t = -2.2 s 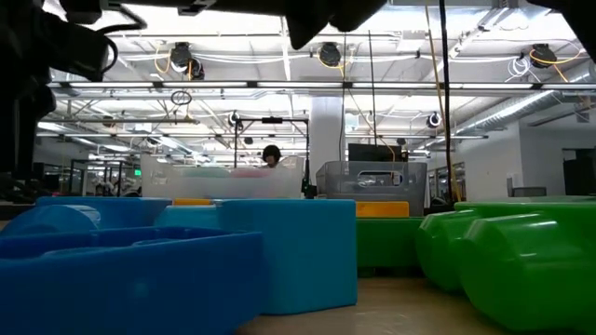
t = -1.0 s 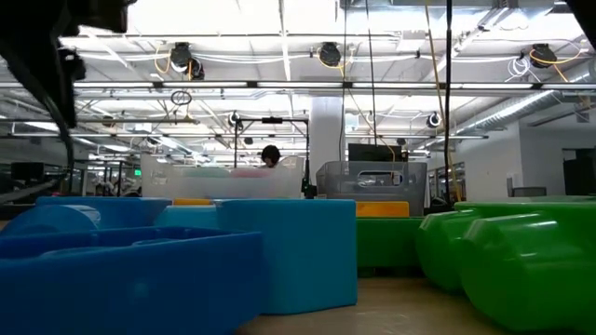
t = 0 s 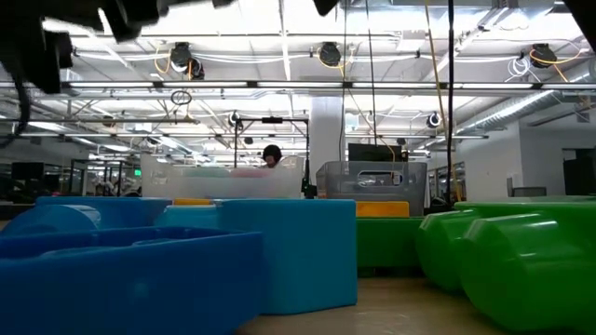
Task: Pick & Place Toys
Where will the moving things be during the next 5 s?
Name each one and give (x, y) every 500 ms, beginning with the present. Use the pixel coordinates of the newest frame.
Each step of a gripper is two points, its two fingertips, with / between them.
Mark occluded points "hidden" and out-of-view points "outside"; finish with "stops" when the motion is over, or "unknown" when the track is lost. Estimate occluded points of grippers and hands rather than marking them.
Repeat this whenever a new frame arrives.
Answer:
robot's left gripper: (56, 94)/(37, 51) (76, 147)/(67, 122) (134, 158)/(125, 136) (151, 135)/(151, 133) (117, 91)/(117, 91) (102, 59)/(102, 58) outside outside outside outside outside

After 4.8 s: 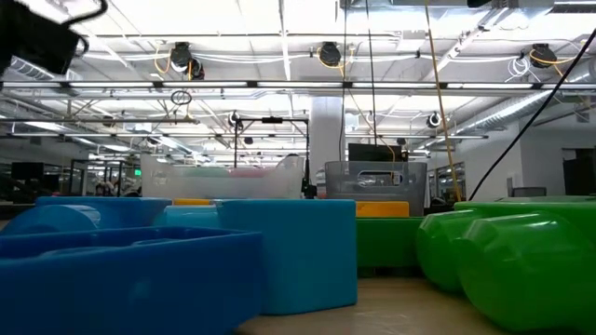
red block: hidden hidden (13, 216) (19, 215) (16, 216) (6, 216) (83, 123) (184, 125) (190, 183) (188, 196) (188, 196)
robot's left gripper: outside outside (6, 201)/(7, 201) (81, 173)/(80, 165) (72, 203)/(52, 206) (59, 231)/(39, 239) (105, 153)/(94, 143) (200, 134)/(207, 132) (210, 154)/(230, 143) (221, 64)/(219, 38) (154, 58)/(139, 28)

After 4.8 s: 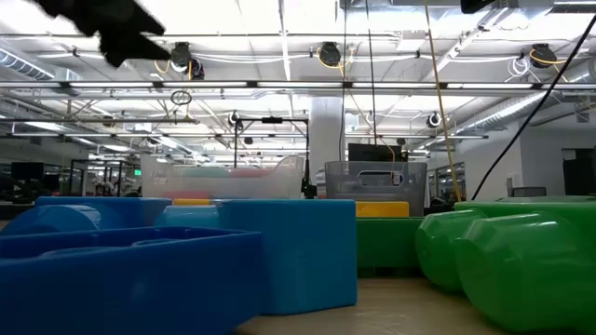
robot's left gripper: (174, 55)/(168, 31) (143, 64)/(122, 34) (143, 68)/(124, 39) (143, 67)/(124, 40) (145, 65)/(127, 38) (154, 15)/outside (208, 20)/outside outside outside outside (294, 24)/(296, 5)
robot's right gripper: outside outside outside outside outside/(587, 43) outside outside outside outside outside outside

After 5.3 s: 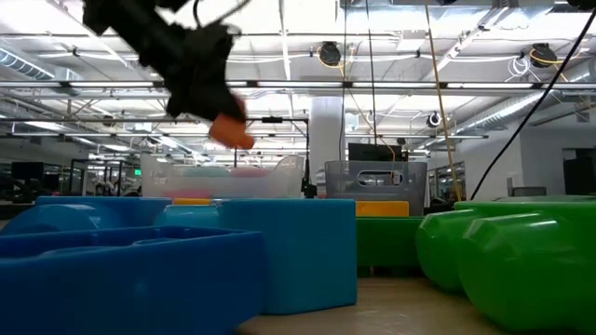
orange block: (231, 125) (215, 148) (199, 171) (189, 184) stops
long flat blue block: (121, 283) (121, 283) (121, 283) (119, 280) (114, 273) (109, 266) (248, 237) (266, 236) stops
teal block: (265, 254) (265, 254) (265, 254) (267, 252) (270, 247) (274, 242) (326, 224) stops
large green block: (523, 264) (523, 264) (523, 264) (523, 264) (523, 264) (523, 264) (523, 264) (523, 264) (511, 264) (503, 264) (502, 264)
flat dark green block: (387, 245) (387, 245) (387, 245) (387, 245) (387, 245) (387, 245) (412, 244) (412, 244) (393, 242) (380, 241) (380, 241)
yellow block: (379, 224) (379, 224) (379, 224) (379, 224) (379, 224) (379, 224) (414, 225) (422, 225) (420, 225) (419, 225) (405, 225)
robot's left gripper: (240, 127)/(246, 120) (213, 165)/(228, 155) (220, 93)/(219, 68) (200, 102)/(199, 71) (197, 113)/(199, 79) stops
robot's right gripper: outside outside outside outside/(387, 26) (211, 100)/(203, 107) (227, 261)/(227, 260) (304, 184)/(304, 184) outside (486, 205)/(486, 205) (476, 147)/(444, 152) (490, 232)/(431, 218)

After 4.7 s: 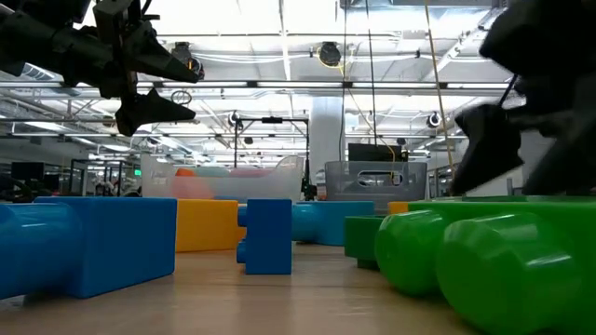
yellow block: (419, 225) (395, 224) (372, 223) stops
small blue block: hidden hidden hidden hidden hidden hidden (478, 146) (404, 74) (355, 51) (347, 48) (347, 51)
robot's left gripper: (197, 113)/(199, 79) (197, 113)/(199, 78) (197, 113)/(199, 79) (197, 113)/(199, 78) (197, 113)/(199, 79) (197, 113)/(199, 79) (204, 93)/(204, 58) (213, 72)/(214, 33) (288, 54)/(296, 14) (345, 59)/(358, 17) (350, 55)/(354, 44)
robot's right gripper: (507, 206)/(449, 201) (477, 256)/(420, 238) (447, 253)/(408, 238) (486, 260)/(444, 245) (496, 247)/(443, 240) (475, 234)/(442, 231) (489, 184)/(466, 190) (417, 60)/(401, 68) (354, 60)/(354, 54) (353, 60)/(355, 52) (354, 57)/(355, 49)

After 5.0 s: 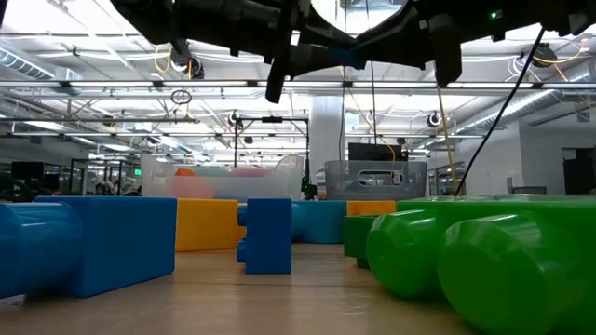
small blue block: (347, 51) (296, 96) (245, 142) (204, 178) hidden hidden hidden hidden hidden hidden hidden
robot's left gripper: (350, 55)/(354, 44) (294, 40)/(297, 30) (247, 129)/(251, 123) (241, 136)/(252, 121) (237, 137)/(252, 119) (237, 138)/(253, 118) (237, 138)/(253, 118) (237, 138)/(253, 118) (237, 138)/(253, 118) (237, 138)/(253, 118) (241, 132)/(256, 111)
robot's right gripper: (354, 57)/(355, 49) (372, 24)/(373, 24) (369, 21)/(367, 27) (369, 43)/(367, 48) (403, 109)/(384, 121) (459, 219)/(440, 223) (415, 207)/(401, 205) (432, 191)/(418, 193) (381, 225)/(362, 211) (385, 234)/(372, 228) (378, 145)/(376, 145)

